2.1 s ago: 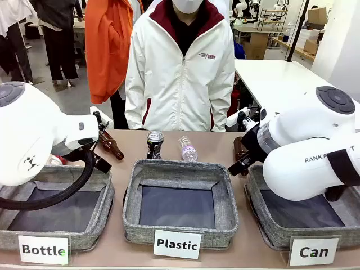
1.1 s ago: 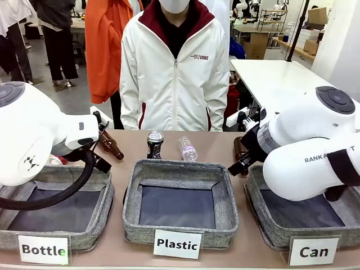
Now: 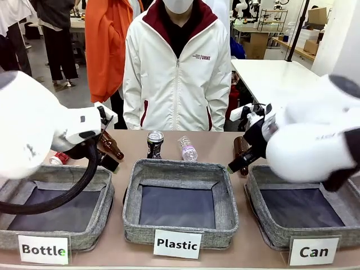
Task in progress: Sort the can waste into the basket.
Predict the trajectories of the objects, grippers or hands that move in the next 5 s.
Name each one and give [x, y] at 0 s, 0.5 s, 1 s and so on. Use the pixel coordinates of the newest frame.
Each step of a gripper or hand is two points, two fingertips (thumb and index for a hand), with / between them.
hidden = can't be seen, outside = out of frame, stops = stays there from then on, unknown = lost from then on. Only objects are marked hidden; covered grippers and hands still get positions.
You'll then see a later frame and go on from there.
small plastic bottle with pink label: [188, 151] [188, 151] [188, 151] [188, 151] [188, 151] [189, 156] [189, 169] [190, 183] [187, 194] [186, 202] [192, 207]
hand on the right: outside outside outside outside [197, 123]/[200, 129] [187, 129]/[193, 137] [185, 146]/[192, 152] [182, 163]/[190, 167] [181, 170]/[189, 176] [185, 148]/[190, 156] [191, 123]/[191, 128]
robot's left gripper: [119, 171]/[100, 160] [44, 126]/[42, 139] outside outside outside stops
robot's right gripper: [248, 158]/[229, 168] [319, 125]/[317, 105] outside outside outside [284, 142]/[271, 138] [351, 148]/[350, 139] outside outside [309, 148]/[305, 143] [264, 150]/[254, 150]

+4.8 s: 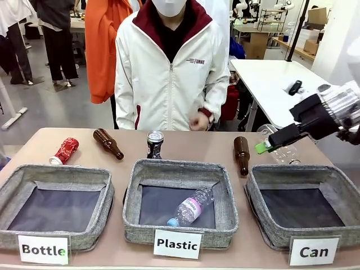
brown glass bottle: [242, 155] [242, 155] [242, 155] [242, 155] [242, 155] [242, 155] [235, 150] [199, 128] [163, 106] [122, 108] [75, 189]
hand on the left: outside outside outside outside outside outside outside outside outside [127, 103]/[125, 117] [90, 175]/[63, 184]
hand on the right: [191, 123]/[191, 128] outside outside outside outside outside [227, 141]/[239, 144] [208, 124]/[214, 129] [190, 107]/[189, 113] [174, 94]/[169, 101] [174, 96]/[170, 104]
robot's right gripper: [268, 150]/[258, 149] [265, 151]/[255, 152] [216, 137]/[213, 156] [208, 132]/[204, 152] [191, 138]/[183, 155] [173, 147]/[164, 160] [201, 126]/[193, 145] [243, 137]/[248, 170] [299, 144]/[295, 167] outside outside

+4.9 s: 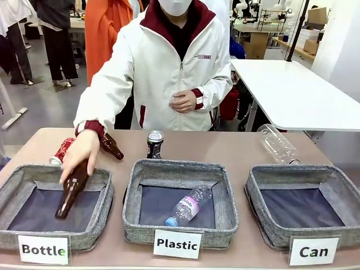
brown glass bottle: [74, 186] [83, 202] [87, 204] stops
large clear plastic bottle: [278, 146] [278, 146] [278, 146] [278, 146] [278, 146] [278, 146] [278, 146] [278, 146] [278, 146] [278, 146] [247, 135]
black can: [155, 147] [155, 147] [155, 147] [155, 147] [155, 147] [155, 147] [155, 147] [155, 147] [155, 147] [157, 147] [175, 167]
hand on the left: [90, 174]/[61, 182] [89, 182]/[69, 192] [124, 117]/[116, 124] outside outside outside outside outside outside outside outside
hand on the right: [174, 95]/[170, 103] [173, 98]/[170, 107] [171, 100]/[168, 109] [165, 100]/[164, 107] [162, 100]/[162, 106] [162, 100]/[162, 106] [172, 101]/[171, 105] [202, 107]/[201, 114] [270, 132]/[287, 133] [263, 140]/[285, 141] [237, 127]/[252, 132]
robot's right gripper: outside [304, 136]/[297, 140] [227, 125]/[223, 139] [190, 122]/[185, 133] [187, 124]/[183, 136] [172, 137]/[171, 152] [164, 142]/[161, 156] [161, 141]/[157, 153] [154, 141]/[151, 149] [151, 142]/[149, 147] [147, 130]/[145, 136]

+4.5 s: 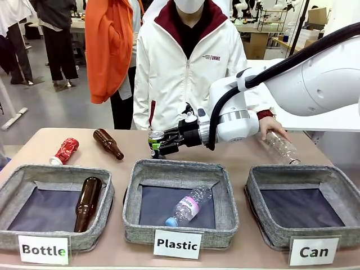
small plastic bottle with pink label: [190, 206] [190, 206] [190, 206] [190, 206] [197, 202] [203, 199] [210, 195] stops
large clear plastic bottle: [278, 146] [247, 135] [216, 124] [184, 113] [182, 143] [180, 172] [177, 202] stops
black can: [157, 147] [175, 167] [192, 188] [209, 208] hidden hidden hidden hidden [317, 162] [330, 192] [332, 177]
hand on the left: outside outside outside [183, 100]/[173, 120] [177, 117]/[167, 137] [171, 134]/[160, 154] [165, 151]/[154, 171] [166, 107]/[167, 117] [167, 107]/[174, 115] stops
hand on the right: [263, 140]/[285, 141] [237, 127]/[252, 132] [211, 114]/[219, 123] [184, 101]/[187, 114] [183, 101]/[182, 114] [181, 101]/[177, 114] [179, 102]/[172, 114] [169, 101]/[164, 110] [162, 101]/[160, 111] [159, 102]/[157, 113] [163, 102]/[161, 112]
robot's right gripper: [151, 142]/[149, 147] [147, 130]/[145, 136] [144, 150]/[147, 157] [205, 213]/[216, 225] [277, 207]/[282, 221] [335, 163]/[327, 164] outside outside [286, 153]/[284, 160] [314, 195]/[326, 204] [317, 177]/[327, 186]

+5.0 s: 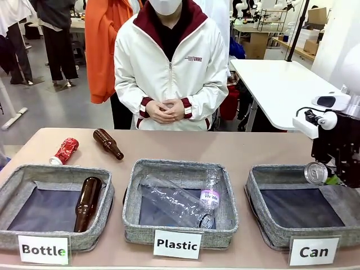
black can: [332, 177] [320, 190] [308, 203] [298, 214] stops
brown glass bottle: [108, 143] [108, 143] [108, 143] [107, 141] [93, 137] [68, 162] [62, 194] [65, 197] [68, 200] stops
hand on the left: [169, 109]/[174, 116] [149, 119]/[146, 127] [129, 129]/[119, 137] [113, 135]/[97, 143] [101, 133]/[83, 137] [80, 155]/[56, 158] [91, 169]/[69, 175] [131, 141]/[122, 148] [171, 114]/[174, 121] [179, 108]/[184, 116] [179, 108]/[184, 116]
hand on the right: [163, 102]/[161, 112] [168, 101]/[165, 112] [172, 101]/[168, 112] [176, 101]/[171, 112] [176, 102]/[171, 112] [175, 103]/[170, 114] [174, 103]/[171, 114] [172, 103]/[170, 113] [170, 102]/[169, 112] stops
robot's right gripper: [317, 177]/[327, 186] [313, 175]/[328, 191] [306, 163]/[321, 183] [302, 150]/[313, 154] [308, 123]/[322, 108] [304, 127]/[316, 112] stops

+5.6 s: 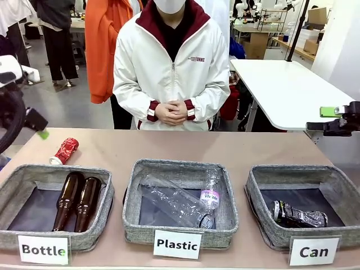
red can: [65, 151] [65, 151] [65, 151] [67, 152] [63, 150] [62, 150] [70, 147] [71, 143] [65, 138] [30, 152] [13, 162]
hand on the left: [178, 109]/[183, 116] [183, 109]/[189, 118] [186, 110]/[192, 118] [186, 112]/[192, 120] [187, 113]/[191, 122] [186, 111]/[191, 120] [185, 108]/[190, 118] [187, 111]/[192, 119] stops
hand on the right: [168, 102]/[169, 113] [173, 103]/[174, 113] [177, 103]/[177, 113] [179, 106]/[179, 115] [180, 108]/[178, 116] [182, 109]/[176, 115] stops
robot's left gripper: [44, 139]/[16, 135] [45, 143]/[18, 138] [63, 144]/[39, 142] [82, 157]/[60, 155] [80, 159]/[59, 157] [77, 160]/[64, 159] [73, 154]/[71, 154] [74, 153]/[74, 153] [70, 148]/[70, 148] [13, 180]/[13, 180] outside

